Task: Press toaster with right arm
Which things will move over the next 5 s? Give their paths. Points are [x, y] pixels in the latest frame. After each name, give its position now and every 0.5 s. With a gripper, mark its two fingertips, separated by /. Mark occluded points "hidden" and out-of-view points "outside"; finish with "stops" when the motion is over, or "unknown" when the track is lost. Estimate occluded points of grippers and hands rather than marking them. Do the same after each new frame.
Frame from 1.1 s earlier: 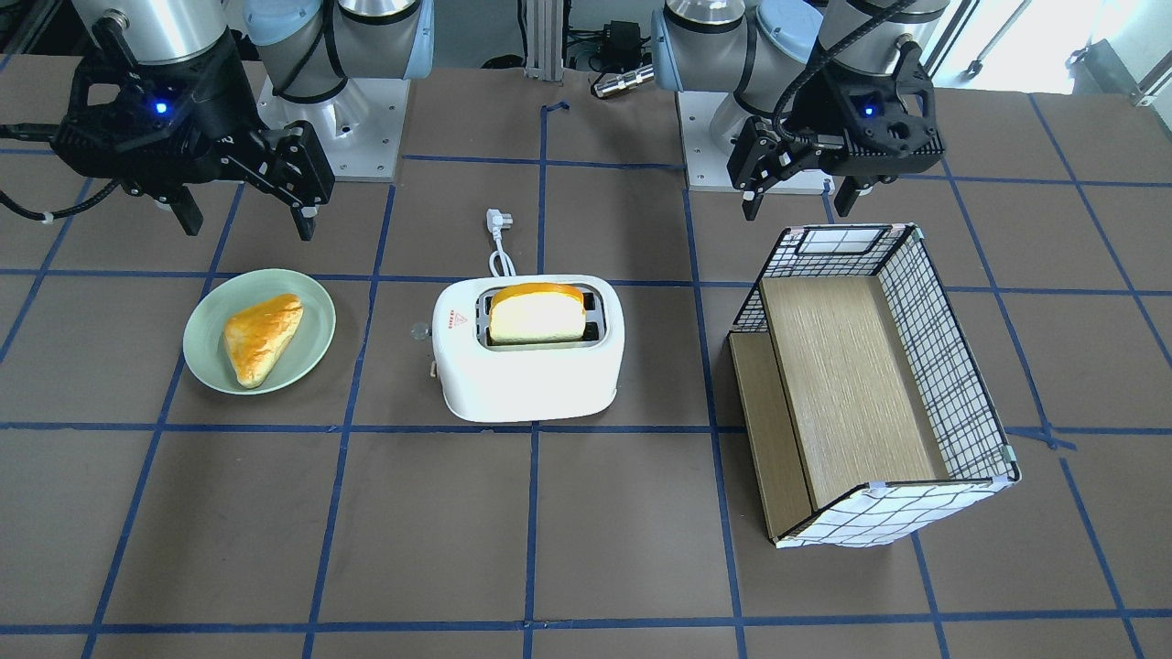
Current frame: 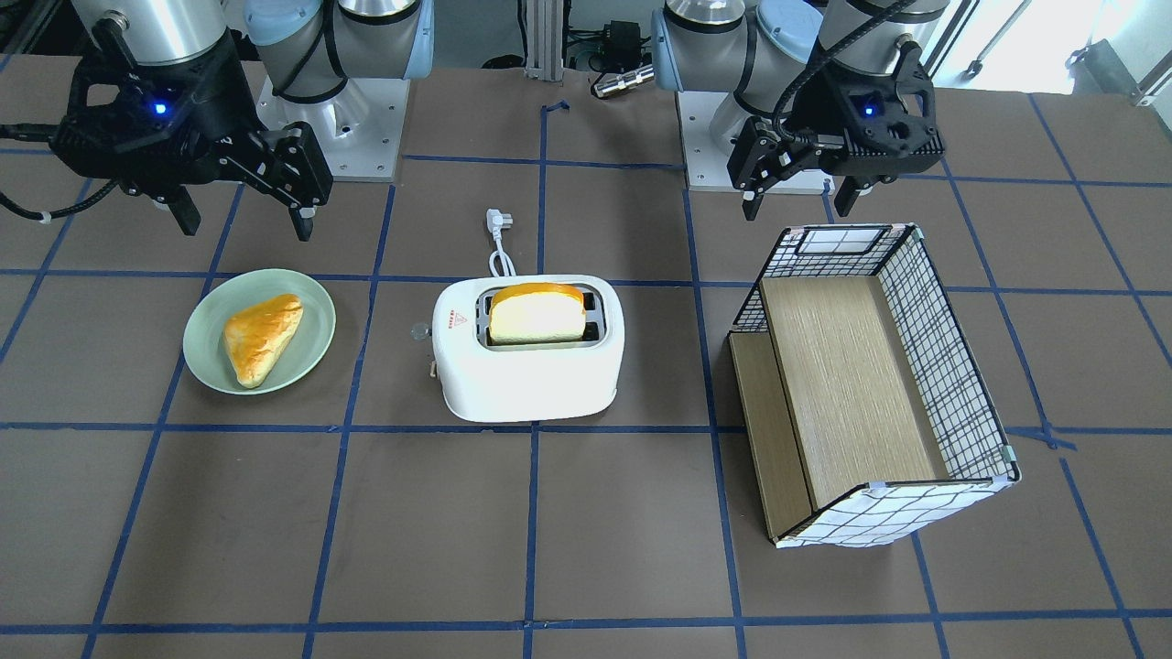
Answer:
robot's right gripper: [322, 232]/[224, 226] [321, 234]/[224, 227] [323, 234]/[225, 228] [345, 239]/[262, 238] [394, 241]/[380, 243] [428, 279]/[428, 279] [441, 313]/[440, 313] [442, 324]/[442, 324] [442, 331]/[441, 331] stops

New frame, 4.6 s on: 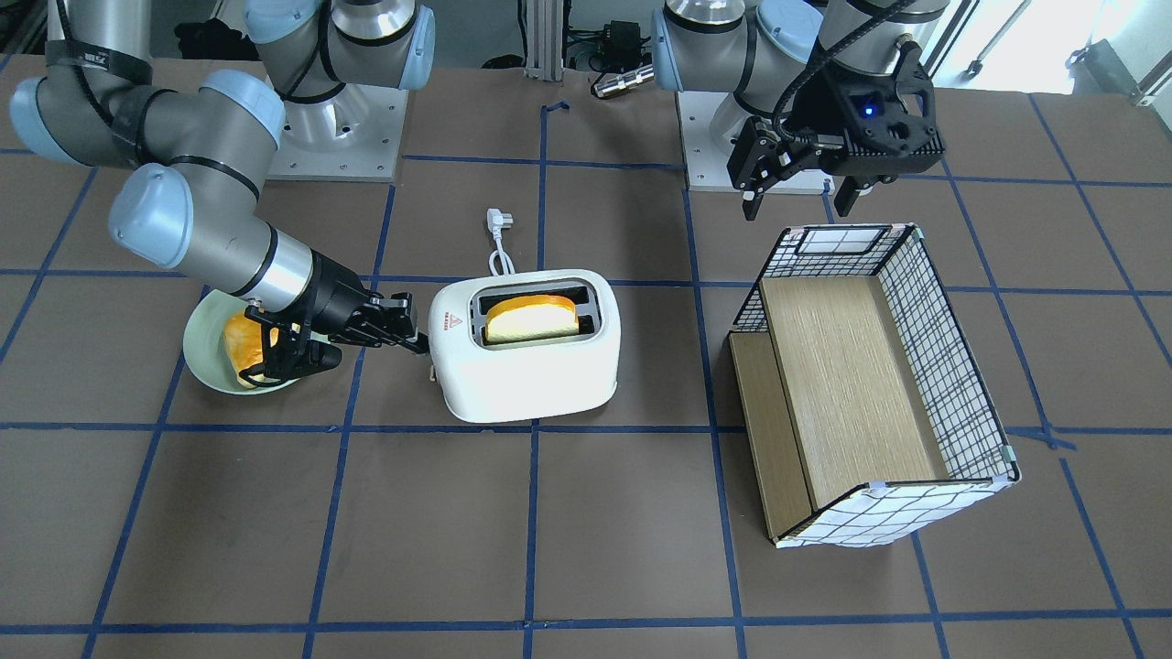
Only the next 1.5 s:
robot's right gripper: [437, 338]/[436, 338] [434, 337]/[433, 337] [419, 320]/[418, 320] [361, 279]/[359, 279]

